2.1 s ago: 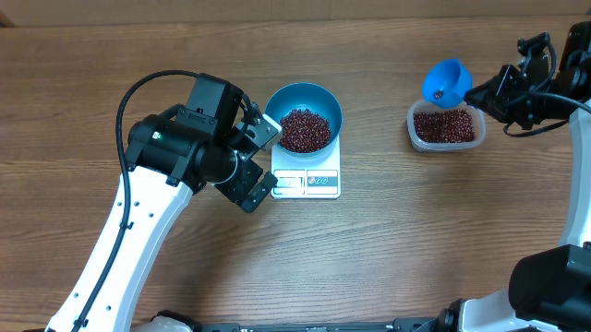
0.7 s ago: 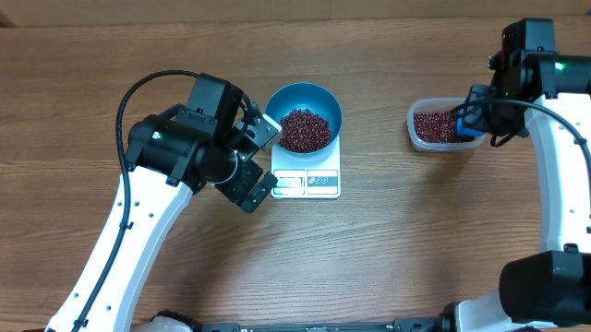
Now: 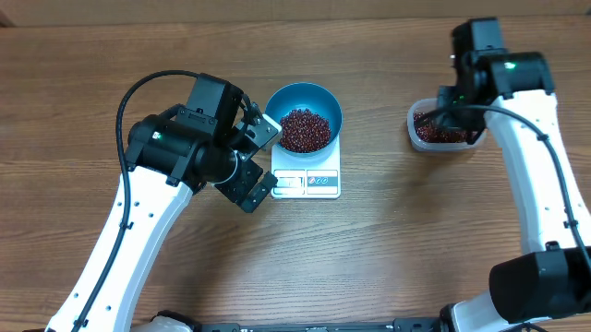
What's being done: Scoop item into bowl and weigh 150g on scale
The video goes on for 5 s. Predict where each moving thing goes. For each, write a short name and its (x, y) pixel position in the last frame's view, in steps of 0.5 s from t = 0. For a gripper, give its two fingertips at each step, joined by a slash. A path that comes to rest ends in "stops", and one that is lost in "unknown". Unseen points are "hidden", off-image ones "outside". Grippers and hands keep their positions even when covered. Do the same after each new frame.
robot's right gripper: (460, 120)/(460, 120) (467, 118)/(467, 118) (450, 119)/(451, 119) (443, 126)/(443, 126) (442, 132)/(442, 132) (425, 125)/(457, 142) (424, 122)/(466, 145) (449, 80)/(494, 106) (461, 63)/(508, 91) stops

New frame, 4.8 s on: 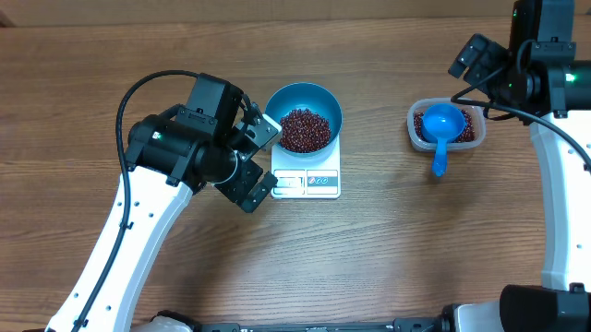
robot's left gripper: (229, 158)/(267, 191) (229, 158)/(267, 191) (229, 158)/(267, 191) (229, 158)/(267, 191) (215, 164)/(256, 200) (195, 122)/(242, 162) (162, 116)/(220, 143) (135, 155)/(197, 169) (126, 182)/(183, 180) (141, 196)/(191, 191) (138, 199)/(189, 193)

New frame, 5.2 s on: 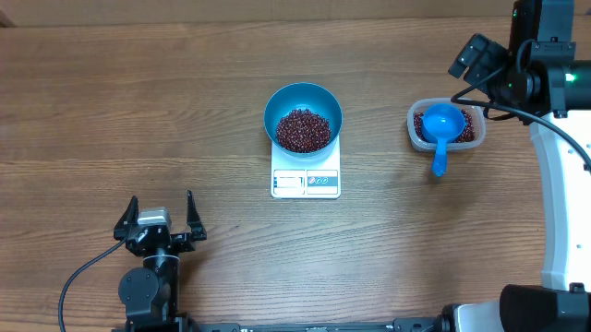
robot's right gripper: (462, 63)/(508, 91) (462, 63)/(508, 91) (462, 63)/(508, 91) (462, 62)/(508, 91) (466, 24)/(516, 46) (464, 38)/(521, 47) (465, 106)/(524, 110) (448, 160)/(503, 161) (437, 178)/(489, 178) (428, 184)/(477, 183) (427, 185)/(476, 183)

